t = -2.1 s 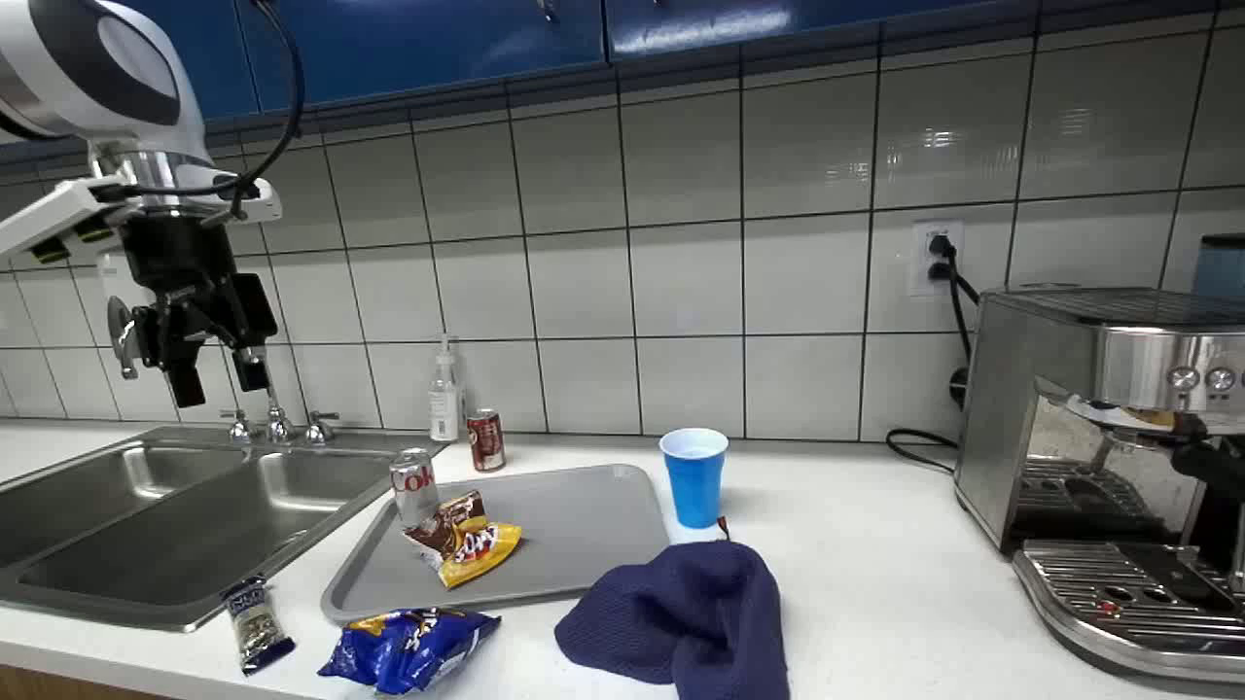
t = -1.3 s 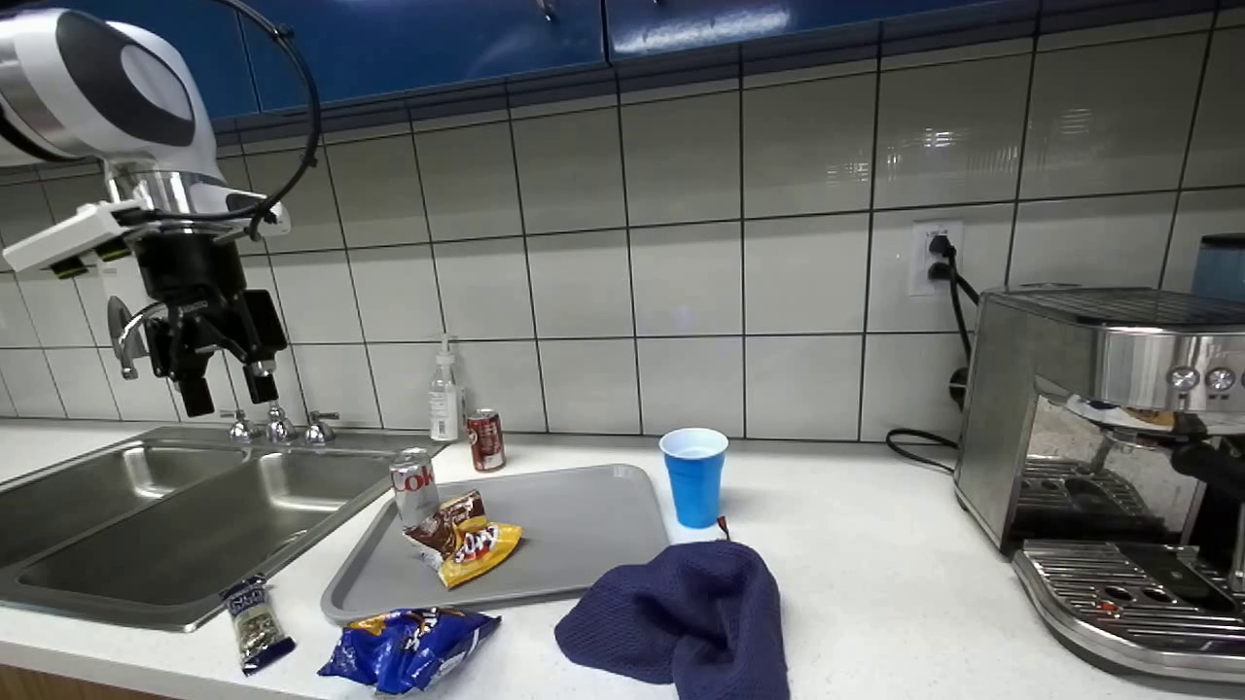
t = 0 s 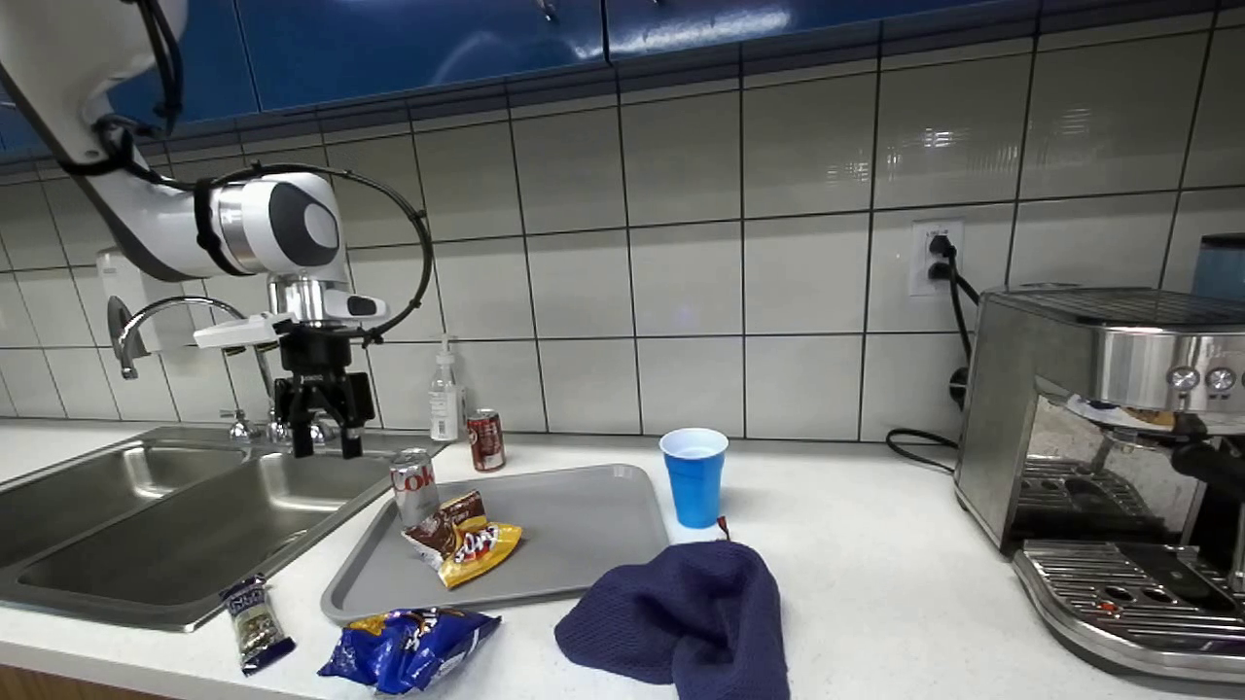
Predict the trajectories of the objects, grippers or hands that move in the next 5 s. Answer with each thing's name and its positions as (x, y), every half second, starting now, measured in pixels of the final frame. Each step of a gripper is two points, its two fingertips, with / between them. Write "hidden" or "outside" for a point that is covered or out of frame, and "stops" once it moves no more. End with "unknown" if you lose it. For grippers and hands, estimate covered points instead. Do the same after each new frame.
gripper: (355, 457)/(306, 457) (377, 460)/(332, 459) (400, 461)/(357, 460) (402, 463)/(359, 461) (407, 467)/(364, 465) (412, 466)/(363, 465) (425, 473)/(374, 472) (433, 477)/(382, 476) (438, 476)/(395, 475) (435, 477)/(402, 476) (442, 463)/(408, 462)

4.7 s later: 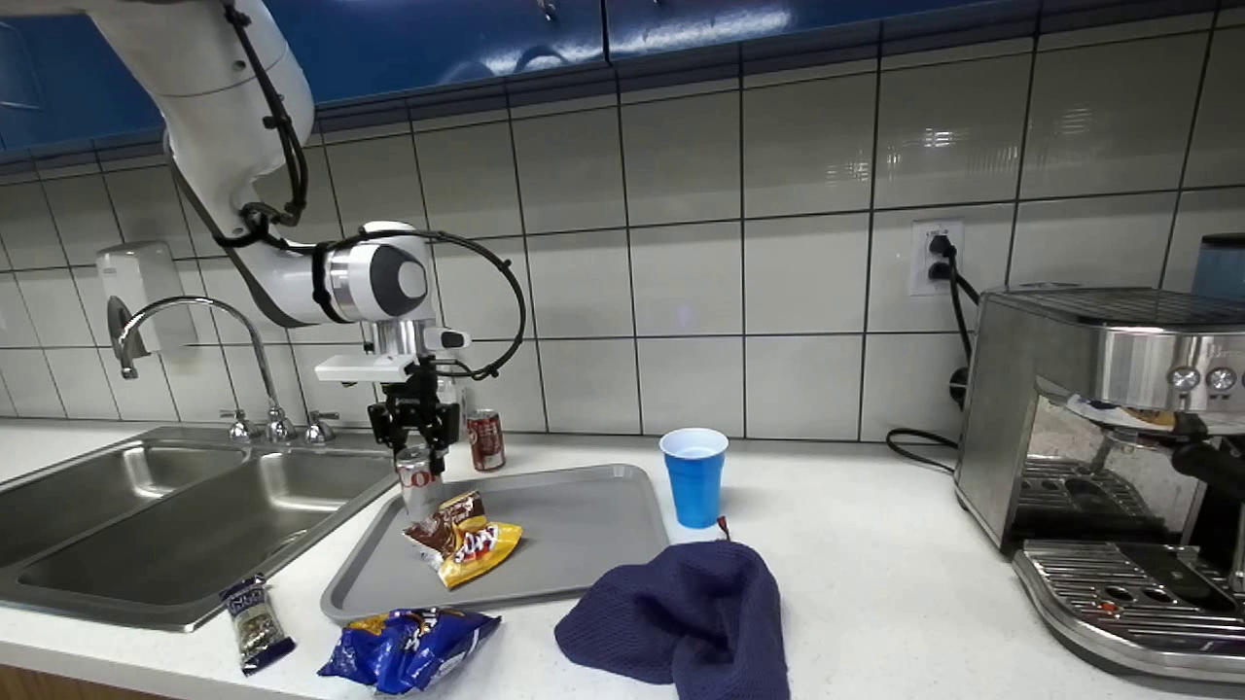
silver Diet Coke can: (418, 486) (404, 468) (374, 461) (328, 476) (312, 494) (316, 507) (320, 514) stops
gripper: (438, 474)/(405, 473) (438, 453)/(403, 453) (396, 444)/(358, 445) (348, 462)/(306, 464) (335, 476)/(291, 481) (339, 491)/(295, 496) (342, 496)/(298, 501) (352, 486)/(286, 493) (358, 464)/(294, 471) (387, 443)/(325, 449) (418, 447)/(357, 451)

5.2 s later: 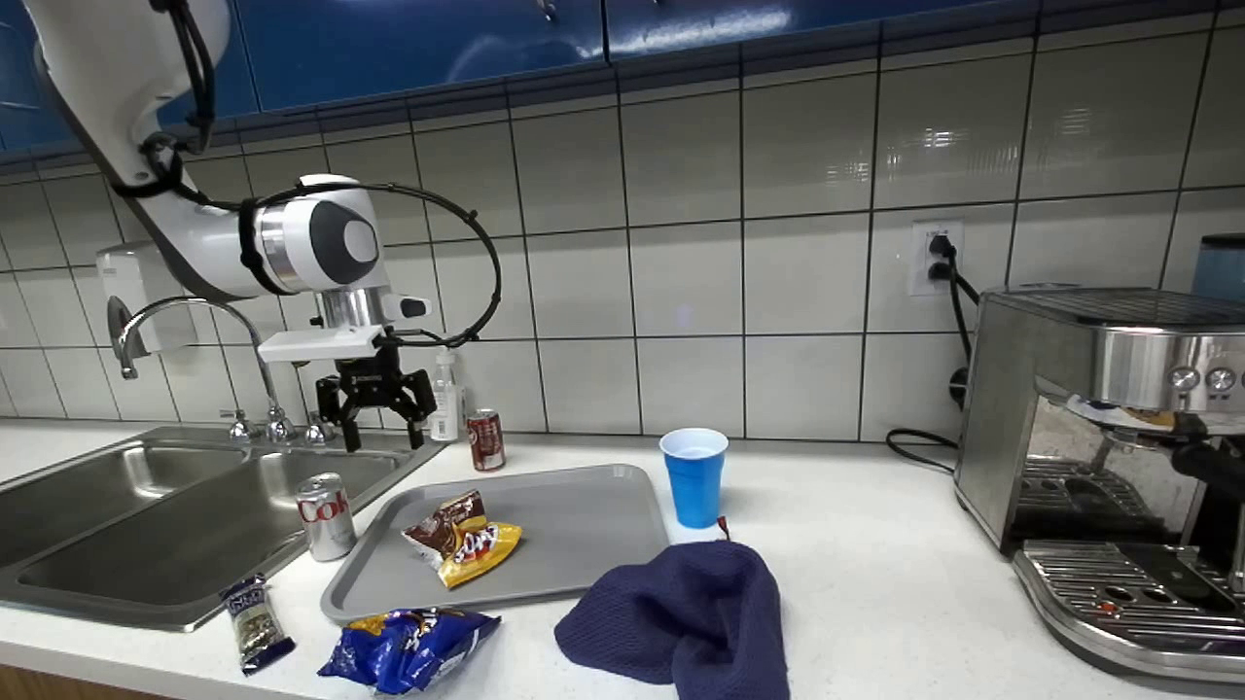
gripper: (417, 447)/(357, 451) (419, 449)/(357, 454) (443, 463)/(378, 474) (466, 481)/(399, 498) (475, 504)/(407, 526) (479, 513)/(411, 538) (478, 518)/(414, 541) (464, 531)/(439, 540) (452, 535)/(452, 535) (453, 531)/(453, 531) (457, 512)/(457, 512)

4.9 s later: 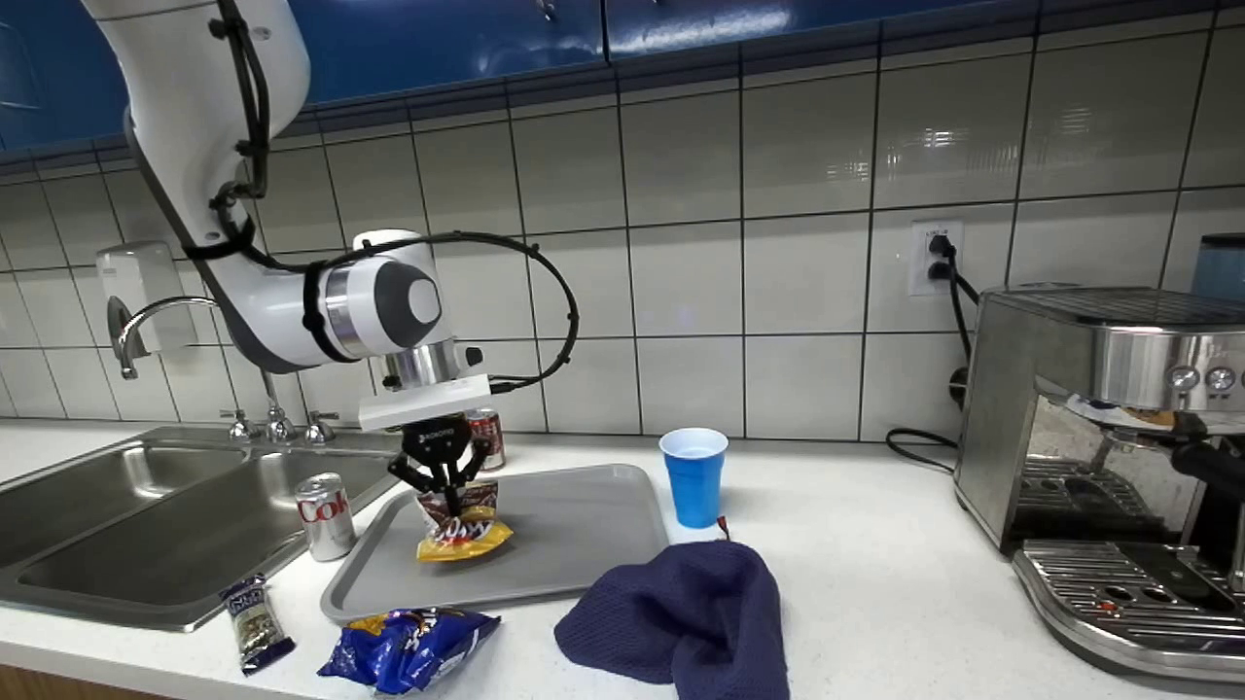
brown and yellow snack bag: (463, 521) (470, 497) (484, 480) (499, 463) (512, 453) (523, 448) (529, 440) (531, 441) (530, 446) stops
gripper: (456, 515)/(456, 515) (465, 493)/(465, 493) (481, 470)/(481, 470) (497, 455)/(496, 455) (512, 445)/(511, 445) (522, 442)/(522, 442) (526, 434)/(526, 434) (540, 430)/(521, 433) (549, 428)/(505, 435) (549, 430)/(503, 439) (558, 422)/(511, 430)

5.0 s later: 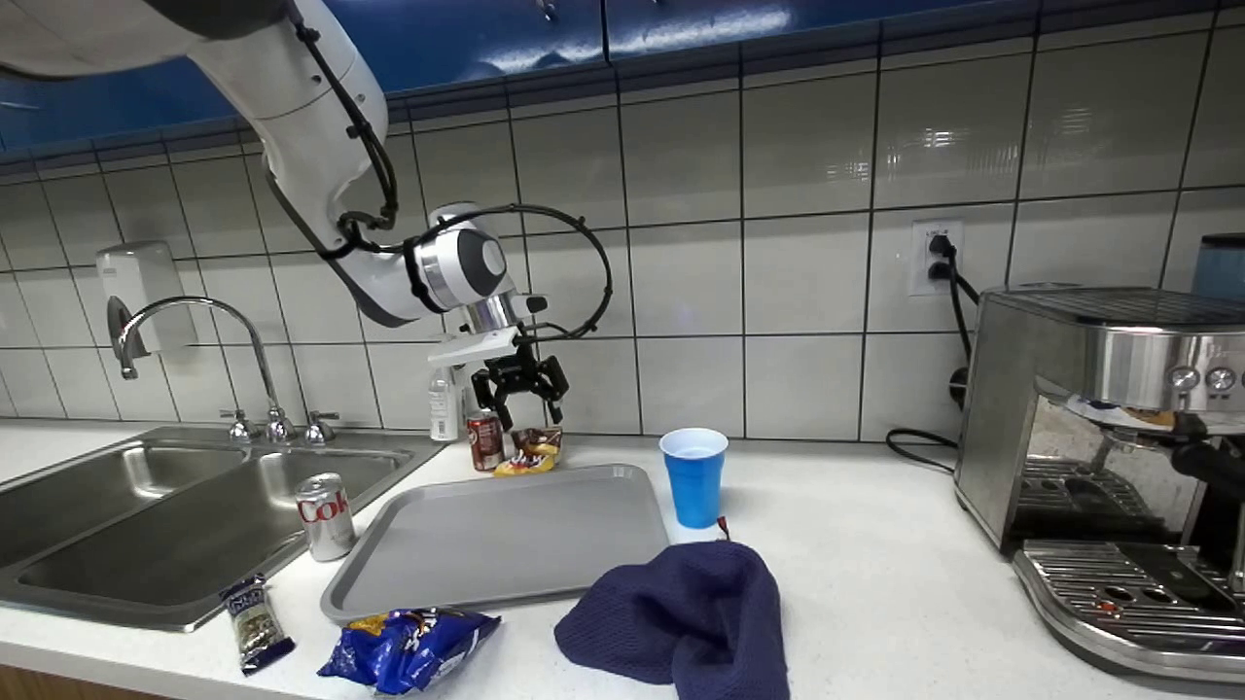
gripper: (558, 422)/(511, 430) (583, 432)/(534, 440) (612, 437)/(562, 444) (633, 436)/(582, 442) (648, 437)/(598, 441) (661, 437)/(613, 440) (676, 440)/(628, 442) stops

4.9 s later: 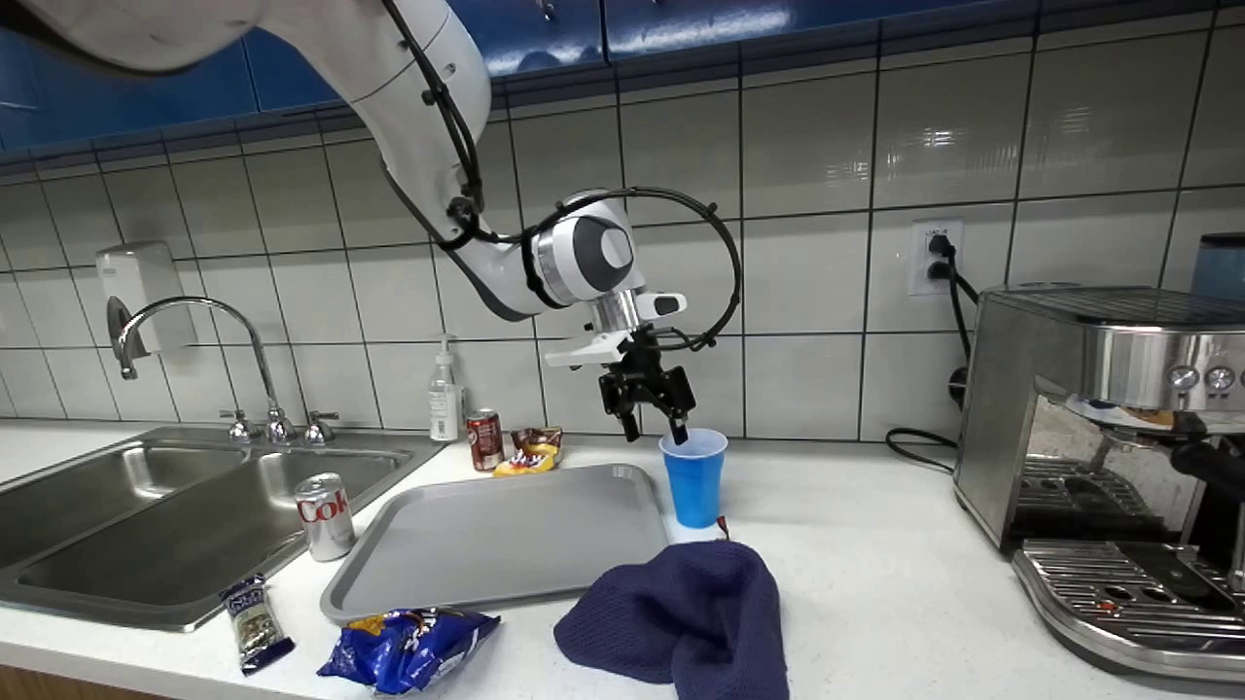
blue plastic cup: (694, 476) (694, 476) (693, 474) (691, 471) (696, 460) (689, 443) (663, 427) (633, 426) (608, 432) (598, 440) (592, 449)
gripper: (683, 443)/(636, 443) (691, 447)/(647, 444) (682, 457)/(663, 456) (675, 456)/(674, 456) (681, 445)/(680, 444) (673, 429)/(672, 429) (647, 413)/(645, 413) (617, 411)/(615, 411) (586, 421)/(584, 421) (571, 427)/(570, 427) (573, 436)/(571, 436)

